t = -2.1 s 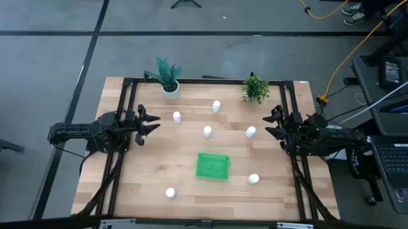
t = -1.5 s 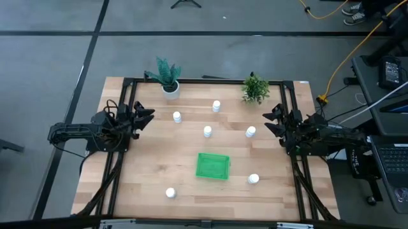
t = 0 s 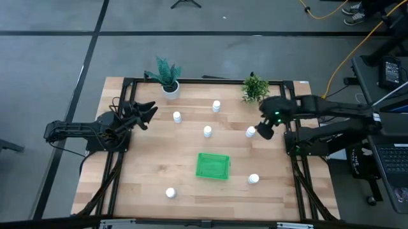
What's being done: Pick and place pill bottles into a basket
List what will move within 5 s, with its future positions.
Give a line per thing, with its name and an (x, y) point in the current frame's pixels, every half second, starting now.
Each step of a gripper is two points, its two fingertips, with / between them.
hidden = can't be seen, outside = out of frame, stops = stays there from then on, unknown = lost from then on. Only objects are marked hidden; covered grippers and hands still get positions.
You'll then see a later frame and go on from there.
white pill bottle: (251, 132) (251, 132) (251, 132) (251, 132) (251, 132) (251, 132) hidden hidden (230, 130) (225, 135) (220, 141)
robot's left gripper: (156, 103)/(158, 108) (158, 106)/(160, 111) (159, 107)/(161, 112) (159, 108)/(161, 112) (159, 108)/(161, 112) (159, 108)/(161, 112) (159, 108)/(161, 113) (159, 108)/(161, 113) (159, 108)/(161, 113) (162, 113)/(162, 118) (162, 114)/(163, 119)
robot's right gripper: (254, 129)/(261, 119) (248, 137)/(257, 127) (248, 135)/(257, 124) (248, 134)/(256, 123) (246, 136)/(254, 125) (248, 137)/(255, 128) (248, 136)/(253, 128) (249, 135)/(252, 130) (239, 134)/(242, 129) (222, 134)/(224, 127) (228, 156)/(229, 148)

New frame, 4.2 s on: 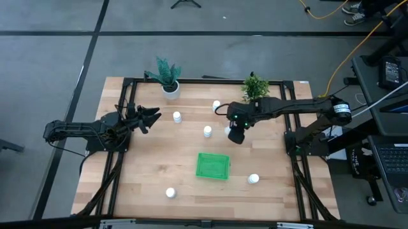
white pill bottle: (230, 130) (222, 139) hidden hidden hidden hidden hidden hidden hidden (226, 153) (226, 153)
green plastic basket: (212, 166) (212, 166) (212, 166) (212, 166) (213, 166) (216, 163) (218, 159) stops
robot's left gripper: (160, 110)/(162, 114) (162, 114)/(163, 120) (161, 111)/(162, 117) (161, 113)/(163, 118) (163, 119)/(164, 125) (163, 119)/(164, 125) (163, 119)/(164, 125) (163, 119)/(164, 125) (163, 119)/(164, 125) (161, 115)/(159, 122) (159, 111)/(157, 122)
robot's right gripper: (231, 132)/(233, 126) (221, 141)/(223, 133) (230, 160)/(230, 153) (224, 167)/(225, 160) (223, 166)/(225, 159) (225, 162)/(227, 155) (225, 155)/(228, 149) (225, 155)/(229, 149) (225, 157)/(229, 148) (215, 144)/(219, 133) (225, 121)/(232, 110)

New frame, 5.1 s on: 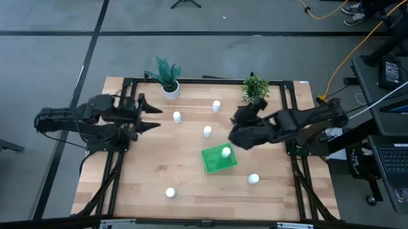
robot's left gripper: (165, 112)/(163, 124) (174, 105)/(177, 119) (176, 111)/(179, 124) (175, 110)/(180, 121) (176, 110)/(182, 121) (169, 88)/(178, 99) (150, 85)/(159, 96) (150, 89)/(158, 101) stops
robot's right gripper: (232, 119)/(239, 108) (238, 127)/(243, 116) (239, 123)/(244, 111) (239, 124)/(244, 112) (238, 123)/(243, 112) (213, 123)/(216, 113) (185, 119)/(188, 110) (179, 124)/(183, 115) (176, 126)/(180, 117) (177, 127)/(181, 119) (177, 126)/(180, 121)

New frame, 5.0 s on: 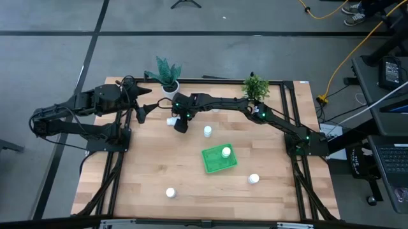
white pill bottle: (173, 122) (173, 122) (175, 118) (179, 111) (196, 99) (213, 88) (232, 86) (226, 105) (210, 111) (207, 109) (203, 106)
robot's left gripper: (152, 91)/(159, 104) (152, 91)/(159, 104) (152, 91)/(159, 104) (149, 89)/(156, 101) (147, 88)/(155, 100) (148, 87)/(155, 100) (157, 90)/(164, 103) (167, 93)/(172, 108) (191, 98)/(195, 115) (199, 97)/(203, 115) (202, 100)/(205, 117)
robot's right gripper: (177, 126)/(180, 121) (178, 127)/(180, 122) (178, 124)/(180, 119) (181, 114)/(183, 108) (184, 96)/(187, 89) (210, 89)/(214, 81) (240, 87)/(244, 78) (226, 113)/(224, 105) (208, 120)/(205, 112) (207, 111)/(205, 103) (203, 113)/(200, 106)

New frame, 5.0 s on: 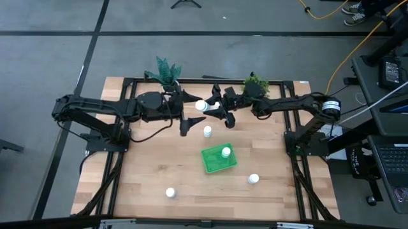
white pill bottle: (203, 106) (201, 109) (198, 113) (198, 113) (198, 113) (198, 114) (197, 119) (196, 123) (200, 133) (206, 142) (211, 150)
robot's left gripper: (202, 100)/(205, 117) (198, 106)/(202, 120) (197, 106)/(200, 119) (197, 109)/(199, 117) (198, 111)/(199, 118) (196, 109)/(197, 116) (196, 110)/(197, 117) (193, 116)/(194, 124) (198, 128)/(198, 135) (209, 136)/(208, 142) (211, 145)/(210, 152)
robot's right gripper: (203, 113)/(200, 106) (200, 117)/(197, 110) (200, 118)/(197, 111) (200, 118)/(197, 112) (200, 119)/(197, 111) (204, 119)/(200, 112) (206, 122)/(200, 112) (210, 114)/(206, 103) (241, 109)/(237, 93) (254, 114)/(247, 100) (253, 120)/(247, 105)

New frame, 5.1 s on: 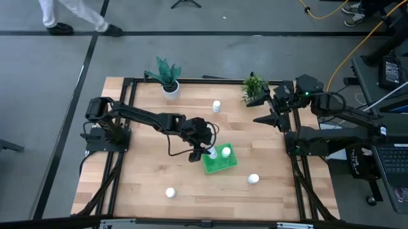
robot's left gripper: (211, 147)/(210, 154) (210, 149)/(209, 155) (208, 151)/(207, 158) (207, 152)/(206, 158) (207, 151)/(206, 157) (210, 149)/(208, 155) (215, 151)/(212, 157) (215, 148)/(213, 154) (215, 147)/(213, 155) (217, 137)/(214, 147) (223, 116)/(221, 129)

